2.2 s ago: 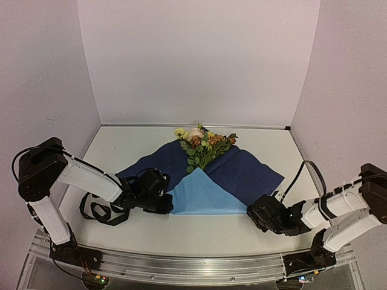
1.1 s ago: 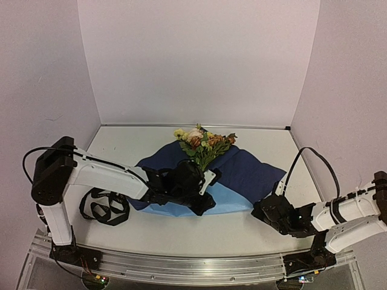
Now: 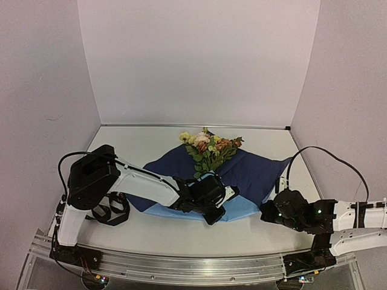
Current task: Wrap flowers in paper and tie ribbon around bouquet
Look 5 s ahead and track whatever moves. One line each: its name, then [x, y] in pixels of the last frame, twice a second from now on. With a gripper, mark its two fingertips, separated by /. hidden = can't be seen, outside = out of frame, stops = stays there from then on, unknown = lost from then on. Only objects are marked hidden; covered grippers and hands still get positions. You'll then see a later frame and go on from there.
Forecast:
blue wrapping paper: [209, 181] [207, 184] [210, 186] [212, 189] [203, 190] [197, 192] [192, 192] [190, 192] [187, 192] [185, 191] [183, 191]
robot's left gripper: [220, 212]/[222, 215] [221, 211]/[224, 214] [197, 209]/[200, 211] [187, 228]/[187, 228] [188, 225]/[188, 225] [187, 219]/[188, 220] [174, 183]/[182, 182] [183, 187]/[192, 184] [191, 186]/[192, 185] [186, 185]/[186, 185] [180, 185]/[181, 185]
robot's right gripper: [261, 207]/[261, 207] [262, 204]/[262, 204] [272, 206]/[272, 206] [268, 204]/[269, 204] [235, 203]/[235, 203] [206, 208]/[206, 208] [197, 207]/[197, 207] [193, 209]/[193, 209] [194, 211]/[195, 211] [202, 209]/[212, 211] [204, 220]/[211, 222]

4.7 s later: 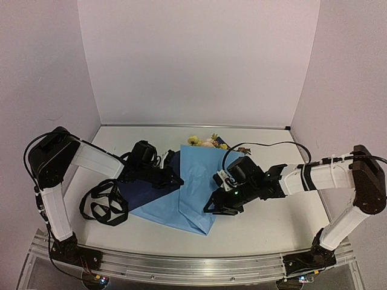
robot's left gripper: [183, 183]/[183, 183] [179, 190]/[179, 190] [180, 197]/[180, 197] [189, 198]/[189, 198] [185, 199]/[185, 199] [184, 198]/[185, 198] [178, 194]/[185, 193] [196, 210]/[200, 212] [198, 225]/[199, 226] stops
robot's right gripper: [204, 211]/[213, 213] [206, 221]/[213, 222] [219, 226]/[229, 225] [229, 224]/[236, 224] [215, 224]/[219, 225] [212, 230]/[215, 231] [210, 229]/[213, 230] [210, 230]/[212, 230] [210, 229]/[212, 230] [214, 217]/[217, 218] [217, 196]/[219, 199]

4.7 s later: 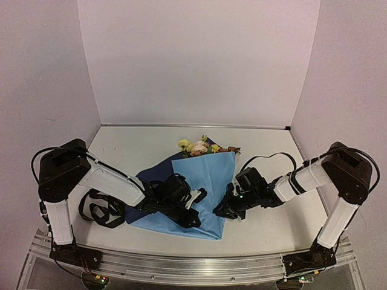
robot's left gripper: [199, 226]/[199, 226] [199, 226]/[199, 226] [199, 226]/[200, 226] [199, 224]/[202, 225] [202, 209]/[207, 211] [200, 210]/[204, 211] [165, 210]/[170, 210] [140, 227]/[147, 223] [133, 229]/[141, 222] [134, 228]/[138, 225] [134, 218]/[134, 218]
robot's right gripper: [215, 211]/[217, 213] [221, 187]/[223, 190] [234, 166]/[235, 168] [243, 158]/[248, 163] [245, 190]/[254, 193] [247, 205]/[257, 206] [216, 215]/[224, 214] [195, 221]/[201, 219] [190, 222]/[197, 221] [188, 222]/[195, 221] [187, 224]/[193, 222]

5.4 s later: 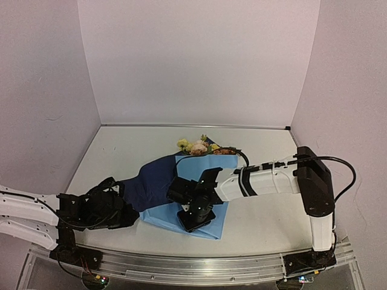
blue wrapping paper: [184, 192] [184, 192] [183, 193] [183, 192] [183, 192] [184, 191] [187, 189] [189, 187] [192, 187] [189, 188] [188, 189]
robot's left gripper: [137, 215]/[138, 215] [144, 212]/[149, 212] [135, 222]/[151, 213] [135, 230]/[154, 221] [142, 228]/[158, 220] [146, 225]/[149, 223] [145, 223]/[145, 223] [158, 210]/[158, 210] [161, 211]/[162, 211] [161, 210]/[162, 210] [159, 213]/[159, 213]
robot's right gripper: [188, 229]/[195, 226] [188, 234]/[195, 230] [187, 235]/[195, 230] [183, 234]/[191, 230] [182, 234]/[191, 230] [182, 234]/[191, 230] [181, 234]/[190, 229] [179, 234]/[190, 229] [178, 235]/[190, 229] [184, 233]/[195, 228] [178, 226]/[187, 224]

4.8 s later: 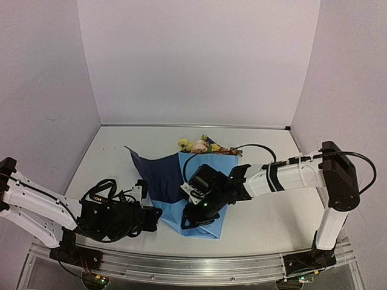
blue wrapping paper: [189, 188] [186, 191] [183, 193] [184, 191] [195, 189] [203, 189] [205, 189] [205, 189] [210, 190] [213, 191] [213, 191]
robot's left gripper: [160, 212]/[160, 212] [152, 219]/[153, 219] [151, 220]/[153, 220] [154, 217]/[155, 217] [177, 212]/[177, 212] [181, 214]/[181, 214] [188, 215]/[188, 215] [199, 218]/[199, 218] [211, 221]/[212, 221] [217, 224]/[217, 224] [218, 223]/[219, 224]
robot's right gripper: [182, 227]/[190, 225] [176, 227]/[184, 226] [188, 217]/[190, 217] [180, 220]/[181, 220] [179, 219]/[180, 219] [184, 209]/[186, 210] [198, 219]/[200, 219] [210, 218]/[212, 218] [228, 200]/[241, 199] [229, 187]/[249, 185] [230, 183]/[244, 183]

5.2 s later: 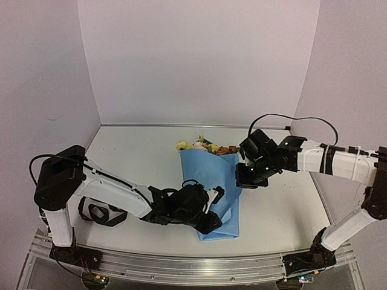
robot's left gripper: [216, 222]/[221, 225] [207, 212]/[216, 216] [206, 221]/[210, 222] [210, 221]/[213, 223] [209, 222]/[212, 224] [207, 229]/[210, 231] [205, 229]/[209, 232] [205, 230]/[208, 232] [205, 229]/[209, 231] [204, 229]/[208, 232] [207, 233]/[211, 236]
robot's right gripper: [238, 184]/[238, 184] [237, 190]/[237, 190] [236, 191]/[244, 194] [233, 196]/[236, 197] [236, 202]/[236, 202] [235, 199]/[235, 199] [230, 193]/[238, 196] [224, 212]/[235, 211] [223, 214]/[228, 213] [228, 211]/[228, 211] [231, 211]/[231, 211]

